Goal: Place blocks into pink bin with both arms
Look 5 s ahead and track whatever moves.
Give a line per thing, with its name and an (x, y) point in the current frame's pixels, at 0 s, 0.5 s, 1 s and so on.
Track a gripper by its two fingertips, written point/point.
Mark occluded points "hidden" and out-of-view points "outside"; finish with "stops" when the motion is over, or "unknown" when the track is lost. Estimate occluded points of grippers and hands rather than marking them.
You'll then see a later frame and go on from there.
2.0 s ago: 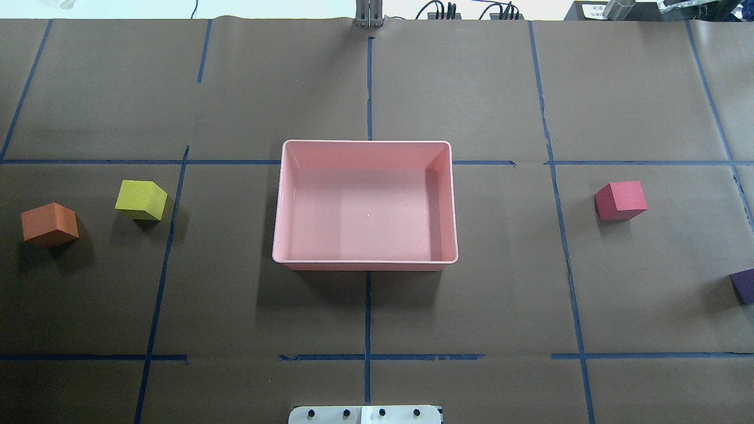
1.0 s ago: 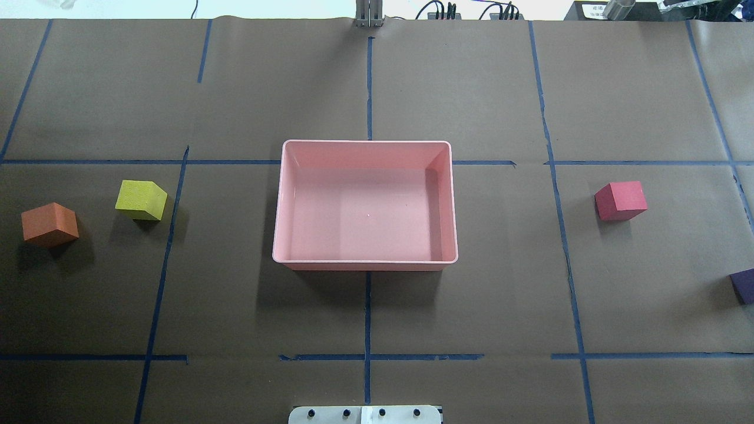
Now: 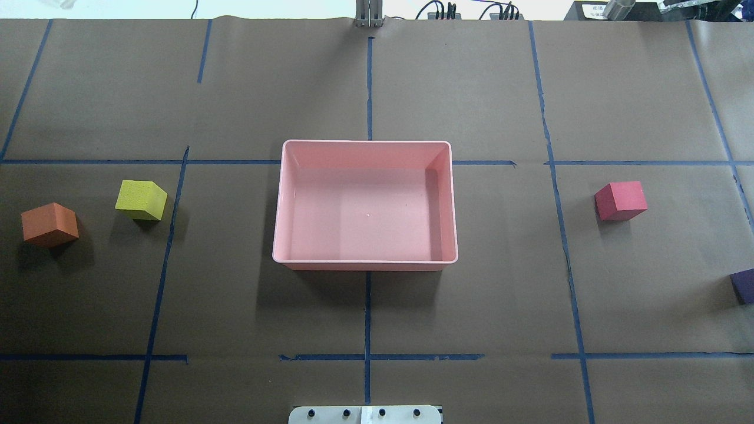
purple block: (747, 286) (747, 286) (747, 286) (743, 279) (737, 267) (669, 232) (595, 195) (492, 201) (402, 213) (407, 216) (412, 219)
robot's left gripper: outside outside outside outside outside outside outside outside outside outside outside/(11, 181)
robot's right gripper: outside (748, 279)/outside (744, 290)/outside (740, 295)/outside (725, 280)/(748, 271) (680, 237)/(703, 232) (597, 186)/(625, 190) (462, 176)/(495, 184) (373, 182)/(415, 194) (380, 166)/(431, 179) (475, 137)/(527, 143)

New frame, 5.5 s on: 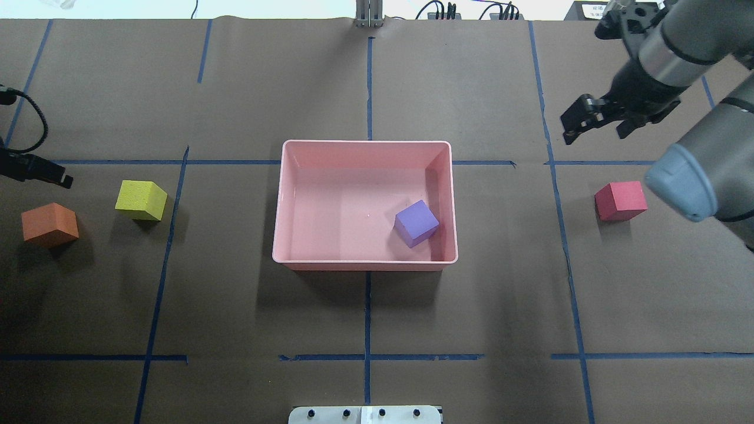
yellow block: (141, 199) (141, 199) (143, 201) (145, 201) (155, 186) (205, 189) (260, 194) (315, 198) (324, 199) stops
robot's left gripper: (49, 179)/(91, 184) (115, 191)/(155, 193) (127, 200)/(167, 202) (136, 203)/(164, 205) (153, 183)/(177, 185) (208, 148)/(237, 147) (291, 177)/(327, 172) (297, 193)/(347, 189) stops
robot's right gripper: (608, 125)/(655, 120) (708, 138)/(749, 125) (720, 146)/outside (721, 149)/outside (727, 159)/outside (734, 173)/outside (709, 172)/(748, 161) (645, 176)/(684, 170) (615, 182)/(655, 178) (602, 195)/(642, 190) (592, 205)/(627, 199)

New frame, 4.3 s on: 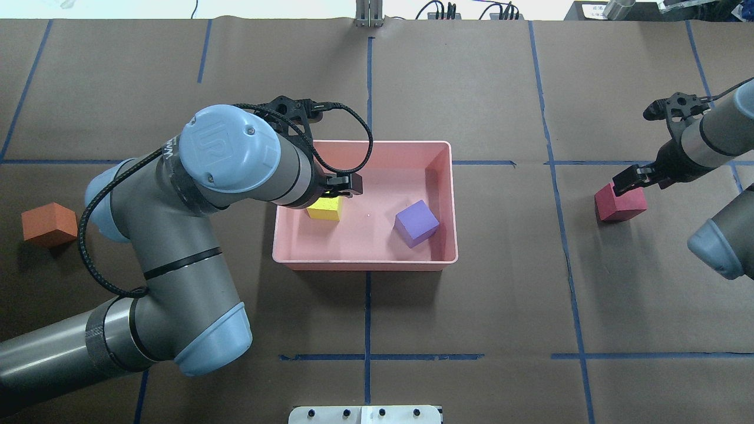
red block: (621, 200) (621, 200) (608, 191) (591, 180) (546, 164) (476, 153) (375, 176) (362, 189) stops
robot's left gripper: (299, 195)/(349, 191) (299, 195)/(349, 191) (295, 197)/(345, 193) (275, 201)/(324, 205) (222, 199)/(266, 216) (149, 193)/(191, 215) (81, 189)/(123, 210) (25, 214)/(71, 230) (8, 229)/(59, 225) stops
robot's right gripper: (607, 188)/(648, 184) (596, 203)/(636, 197) (588, 203)/(616, 197) (562, 181)/(589, 177) (504, 147)/(534, 149) (417, 141)/(449, 148) (337, 153)/(370, 165) (331, 149)/(378, 165) (395, 141)/(444, 154) (429, 139)/(477, 149) (435, 141)/(483, 151)

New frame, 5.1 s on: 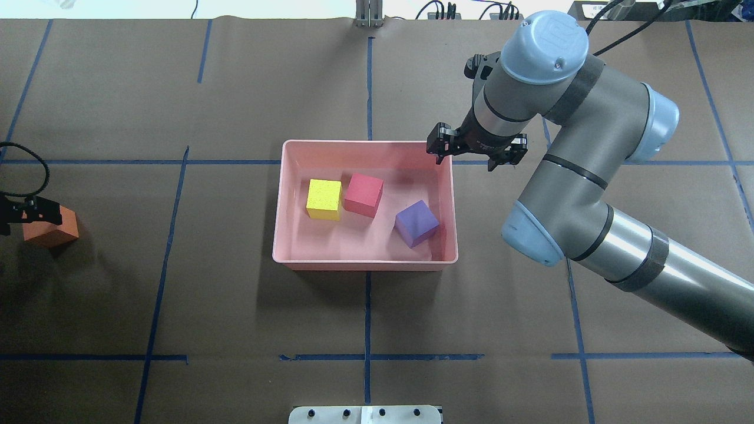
orange block: (49, 224) (46, 226) (49, 224) (58, 216) (99, 191) (189, 158) (303, 198) (347, 234) (360, 232) (364, 227) (364, 227)
robot's left gripper: (15, 230)/(62, 220) (23, 233)/(68, 224) (36, 233)/(66, 227) (62, 215)/(90, 210) (119, 174)/(146, 170) (210, 157)/(240, 154) (291, 194)/(323, 193) (313, 218)/(360, 220) (238, 183)/(286, 192) (61, 128)/(106, 144) outside
robot's right gripper: (436, 141)/(484, 151) (436, 143)/(484, 152) (437, 145)/(485, 154) (446, 147)/(494, 155) (502, 149)/(550, 150) (616, 157)/(660, 150) (735, 178)/outside outside outside outside outside

